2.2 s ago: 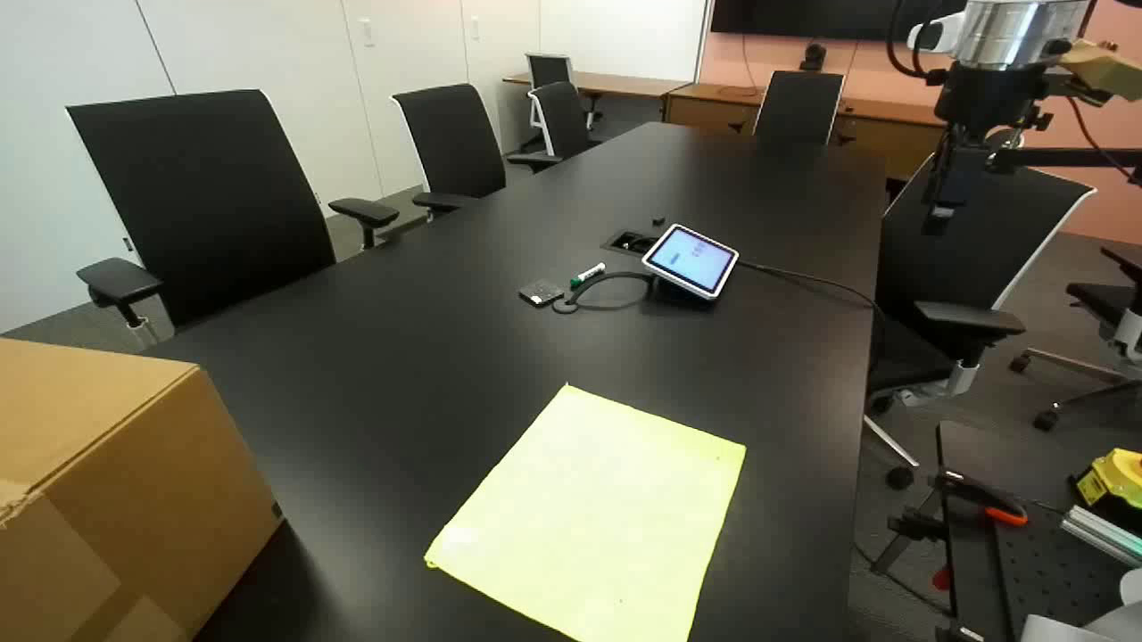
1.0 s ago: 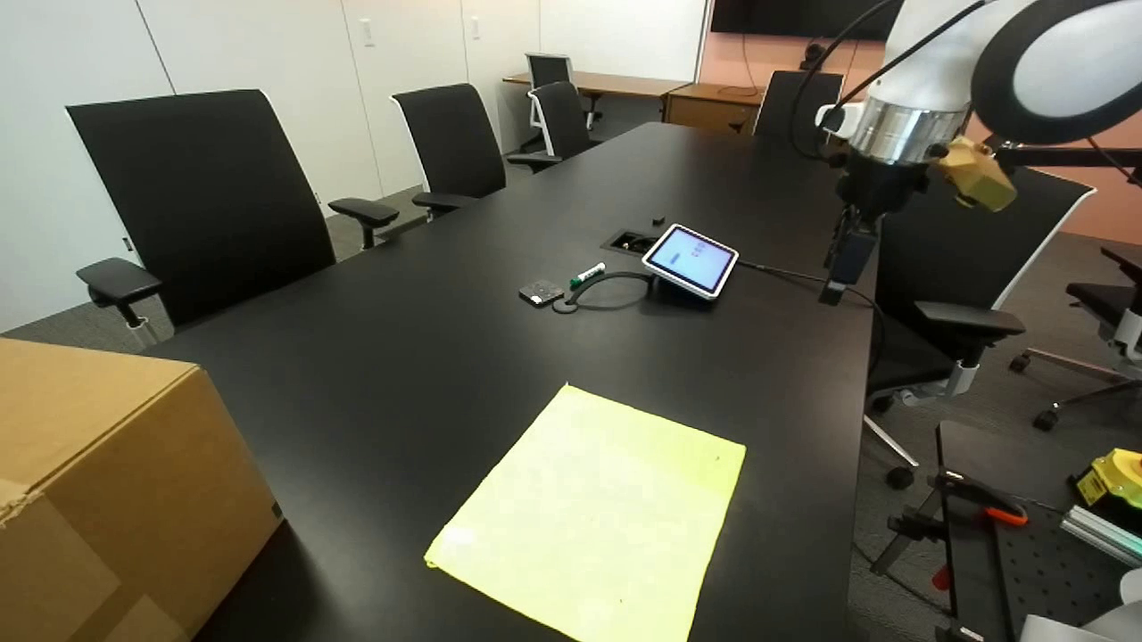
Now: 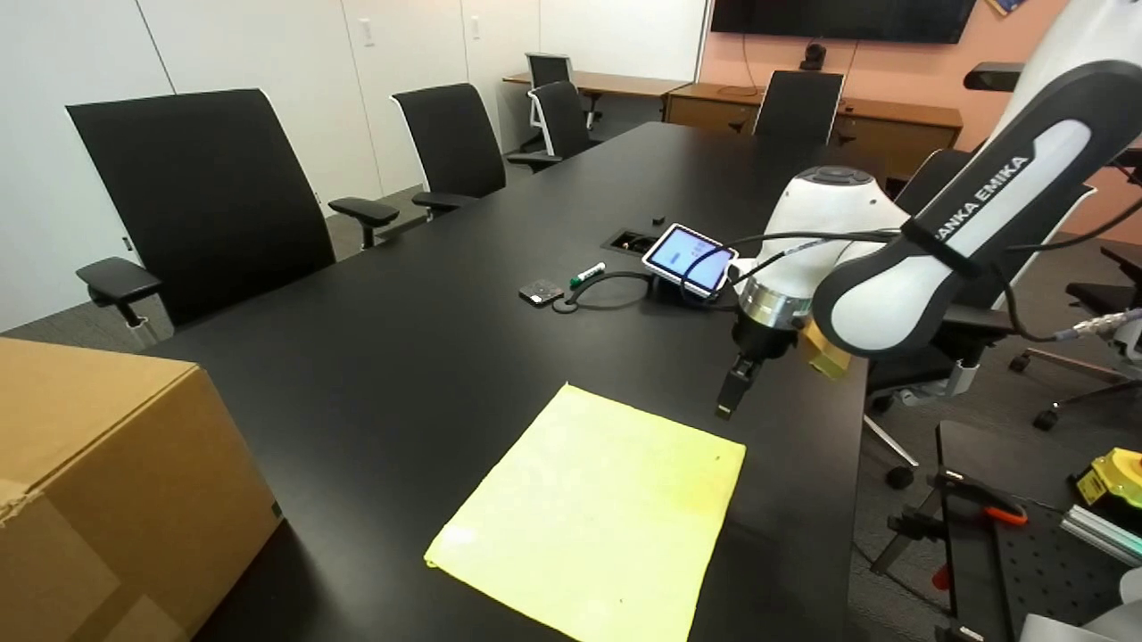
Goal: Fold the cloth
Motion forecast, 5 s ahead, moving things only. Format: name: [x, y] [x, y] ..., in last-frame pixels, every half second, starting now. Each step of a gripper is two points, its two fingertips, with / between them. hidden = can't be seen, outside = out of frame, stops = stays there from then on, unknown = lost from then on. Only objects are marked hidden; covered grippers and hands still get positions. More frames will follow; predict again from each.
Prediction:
yellow cloth: [598, 519] [598, 519] [598, 519] [598, 520] [601, 518] [608, 513] [610, 511] [602, 504] [583, 497] [567, 492] [559, 491]
gripper: [740, 382]/[722, 416] [730, 413]/[707, 445] [731, 427]/[708, 459] [727, 435]/[703, 467] [727, 434]/[704, 465] [722, 437]/[712, 450] [718, 441]/[716, 445] [681, 407]/[678, 411] [625, 371]/[622, 374] [568, 372]/[565, 374] [529, 371]/[520, 377]

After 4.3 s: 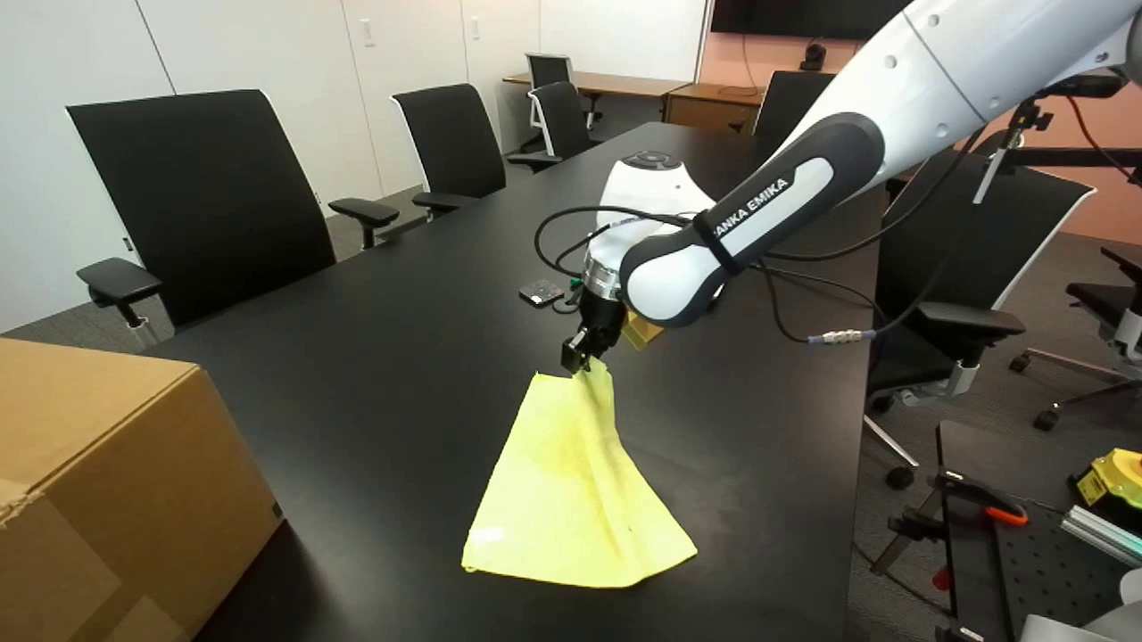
gripper: [587, 368]/[584, 370] [536, 377]/[532, 380] [547, 349]/[525, 366] [598, 350]/[567, 383] [619, 381]/[595, 422] [647, 441]/[632, 493] [670, 486]/[661, 545] [661, 501]/[648, 563] [645, 505]/[633, 568] [637, 517]/[634, 583] [627, 505]/[625, 568]

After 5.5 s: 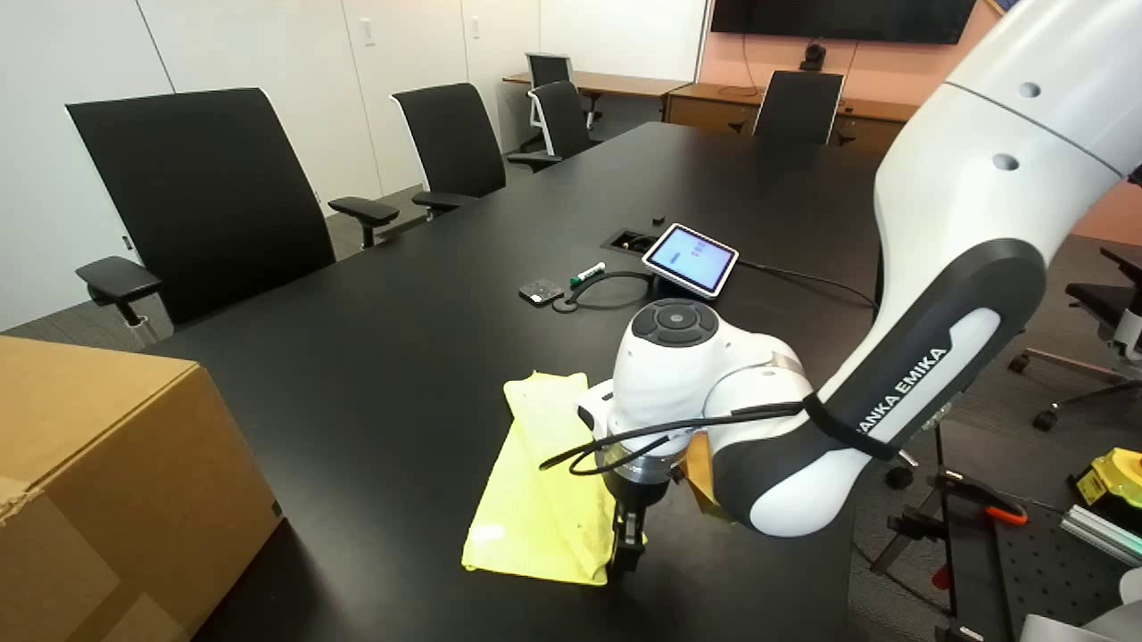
yellow cloth: [550, 490] [550, 494] [548, 495] [546, 496] [541, 494] [539, 496] [528, 505] stops
gripper: [621, 511]/[619, 556] [621, 526]/[620, 536] [625, 521]/[626, 533] [606, 519]/[606, 528] [566, 505]/[566, 514] [536, 522]/[536, 533] [498, 540]/[498, 552] [461, 495]/[456, 545] [503, 435]/[493, 508] [661, 378]/[658, 445] [797, 366]/[790, 427]

